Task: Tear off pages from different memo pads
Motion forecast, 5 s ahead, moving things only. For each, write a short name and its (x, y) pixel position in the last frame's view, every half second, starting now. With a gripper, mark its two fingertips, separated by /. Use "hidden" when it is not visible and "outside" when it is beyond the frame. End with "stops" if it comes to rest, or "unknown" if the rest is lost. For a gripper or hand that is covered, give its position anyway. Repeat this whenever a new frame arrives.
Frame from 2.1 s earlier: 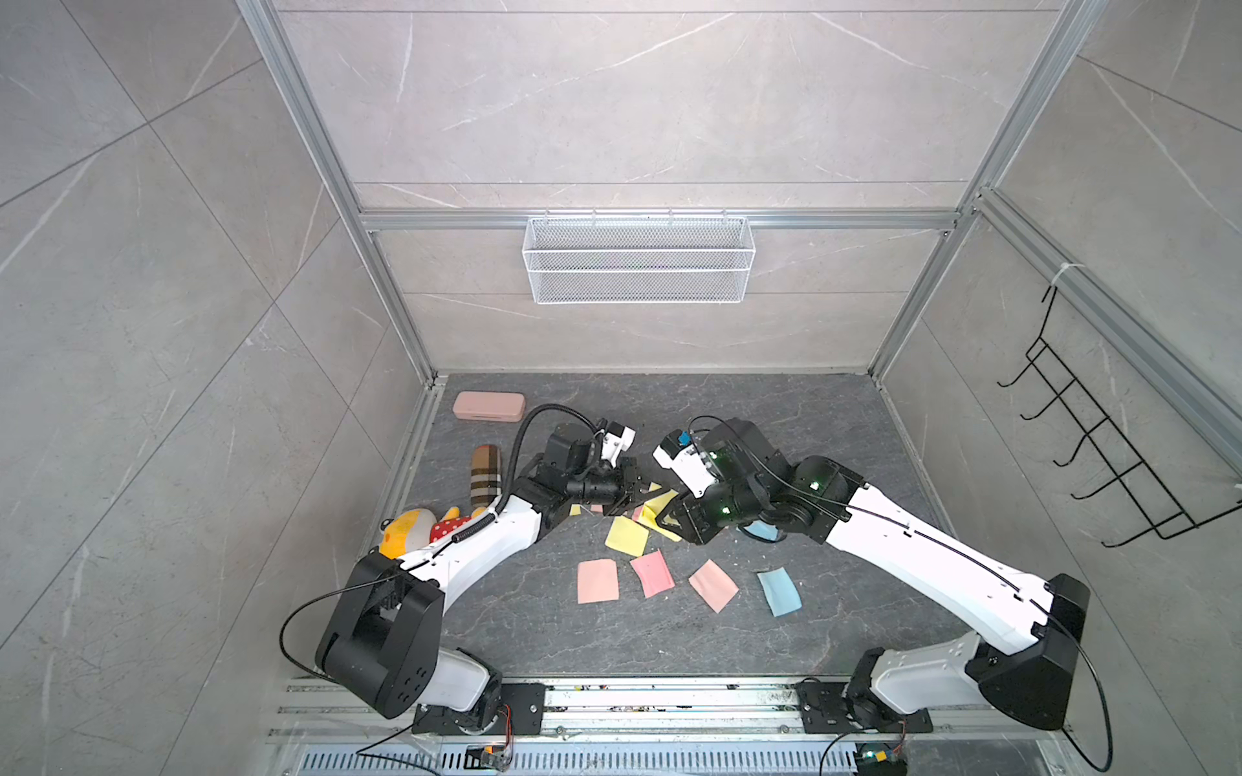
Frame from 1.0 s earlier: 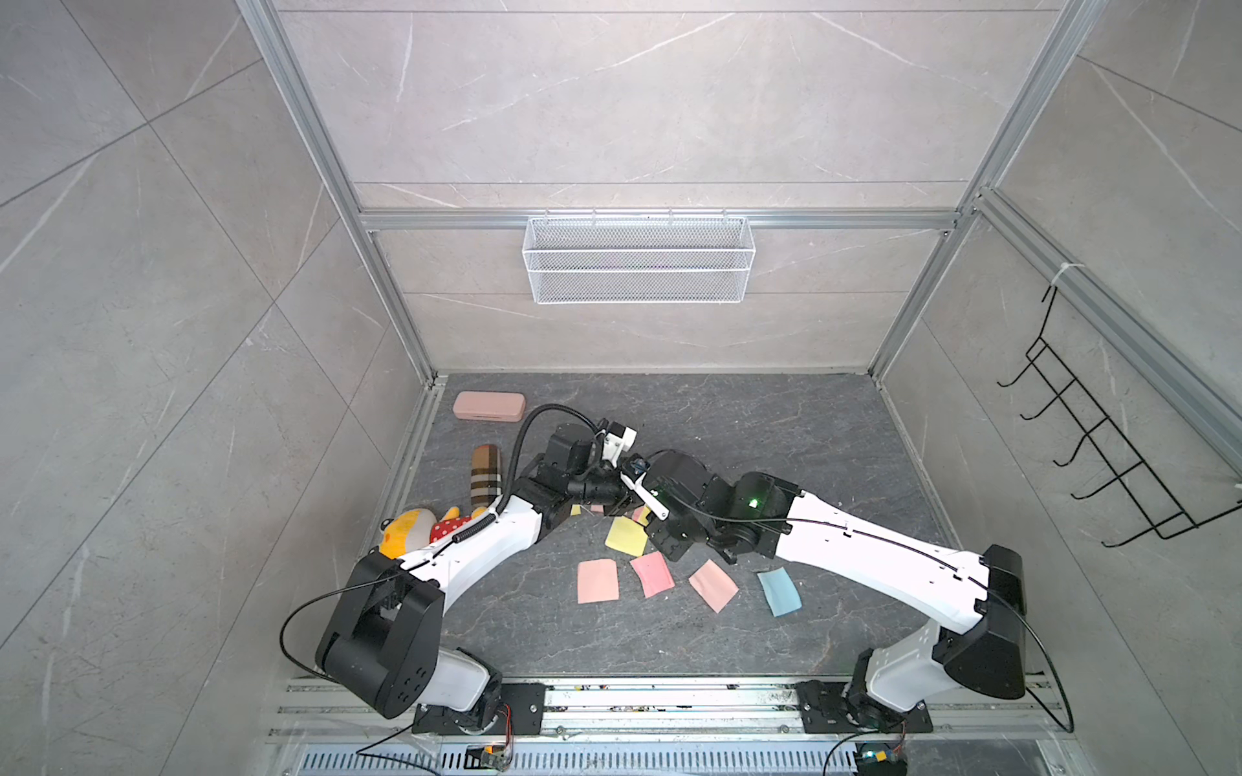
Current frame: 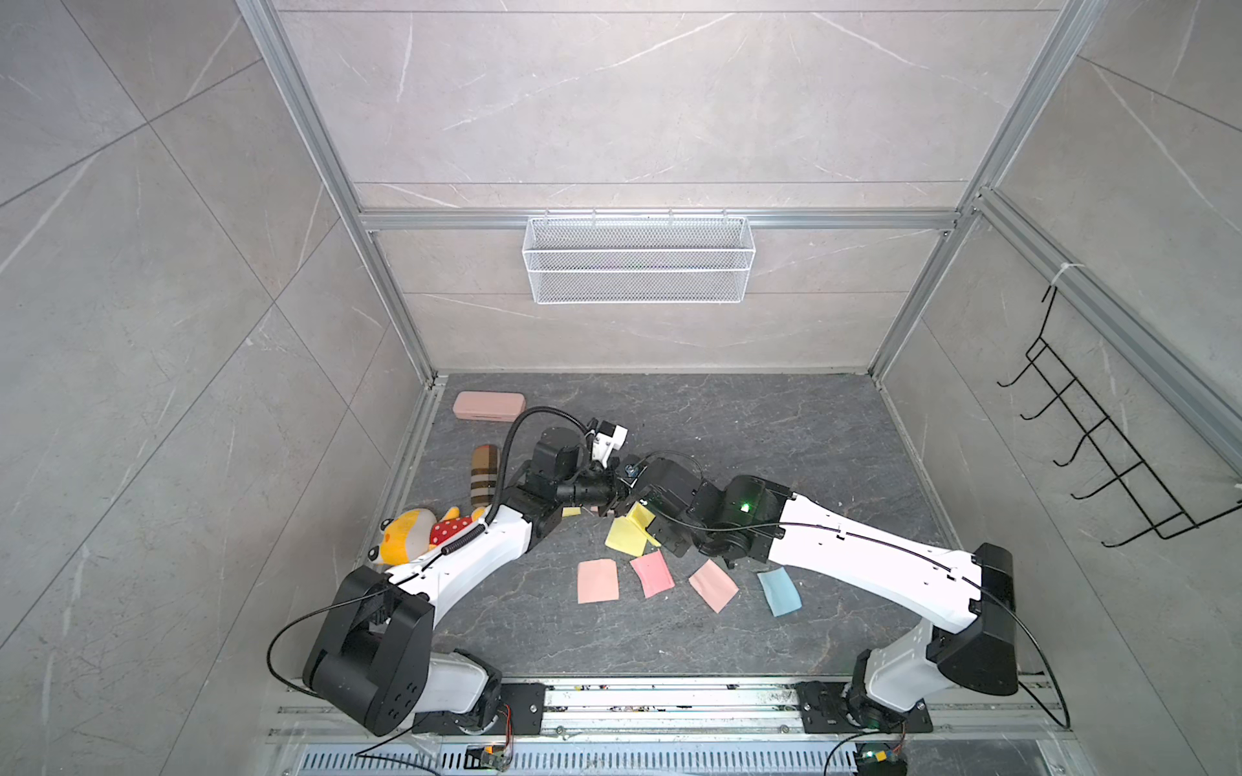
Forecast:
yellow memo pad: (642, 524) (650, 514) (656, 502) (664, 495) (633, 513) (578, 543) (559, 537) (547, 543) stops
yellow memo page: (642, 516) (650, 510) (655, 488) (673, 467) hidden hidden hidden hidden (817, 535) (807, 548) (803, 553)
robot's left gripper: (656, 494)/(670, 479) (655, 498)/(667, 485) (660, 497)/(665, 492) (661, 501)/(662, 501) (636, 514)/(636, 514) (573, 555)/(574, 555) (559, 540)/(560, 540) (531, 555)/(544, 550) (516, 550)/(544, 541) (512, 520)/(542, 510) (466, 515)/(516, 503)
robot's right gripper: (665, 505)/(666, 504) (672, 492)/(673, 491) (673, 482)/(673, 482) (692, 462)/(693, 462) (730, 452)/(731, 451) (710, 467)/(711, 467) (711, 475)/(712, 475) (722, 481)/(723, 480) (809, 523)/(809, 523) (783, 547)/(804, 551) (824, 482)/(851, 493)

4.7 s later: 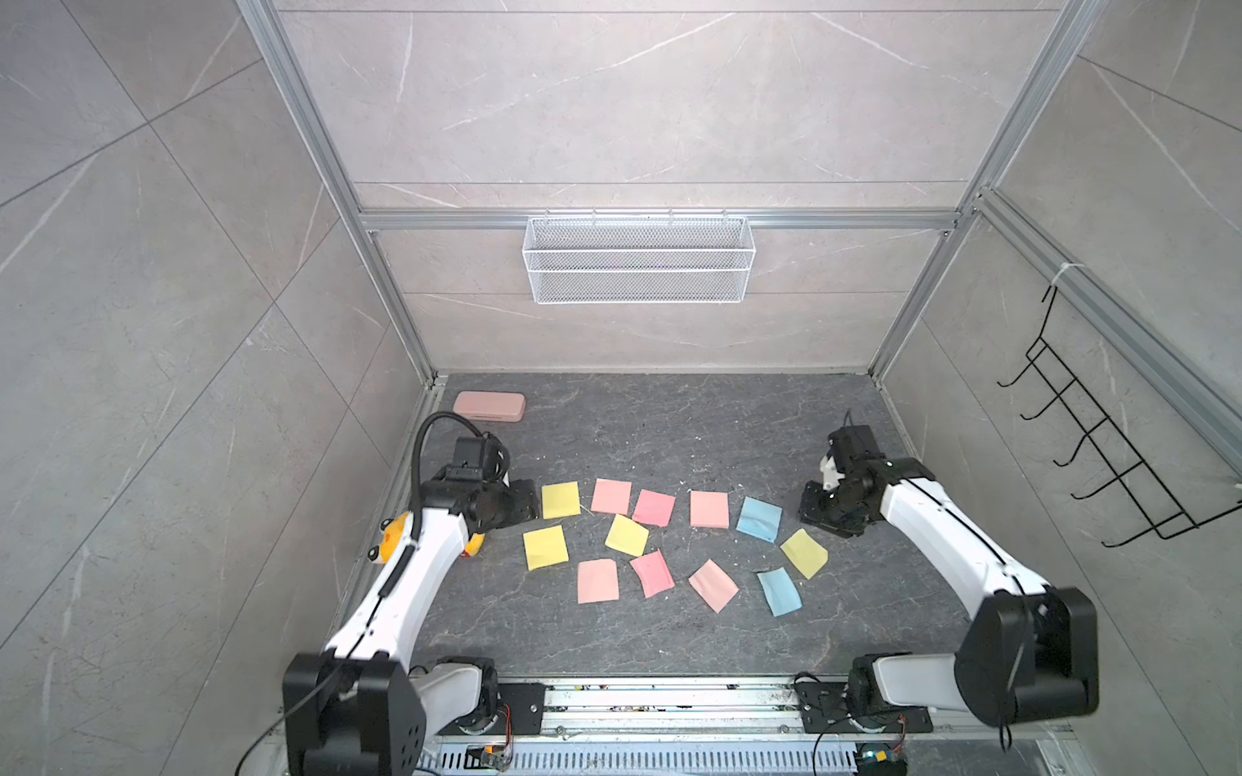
robot's left gripper: (505, 513)/(538, 504) (453, 525)/(503, 511) (468, 494)/(516, 489) stops
robot's right gripper: (797, 517)/(818, 524) (833, 512)/(861, 522) (816, 482)/(845, 489) (790, 473)/(836, 478) (790, 473)/(837, 478) (777, 470)/(826, 469) (778, 486)/(827, 484) (791, 482)/(839, 485) (792, 476)/(839, 481) (791, 478)/(838, 481) (797, 469)/(846, 475)

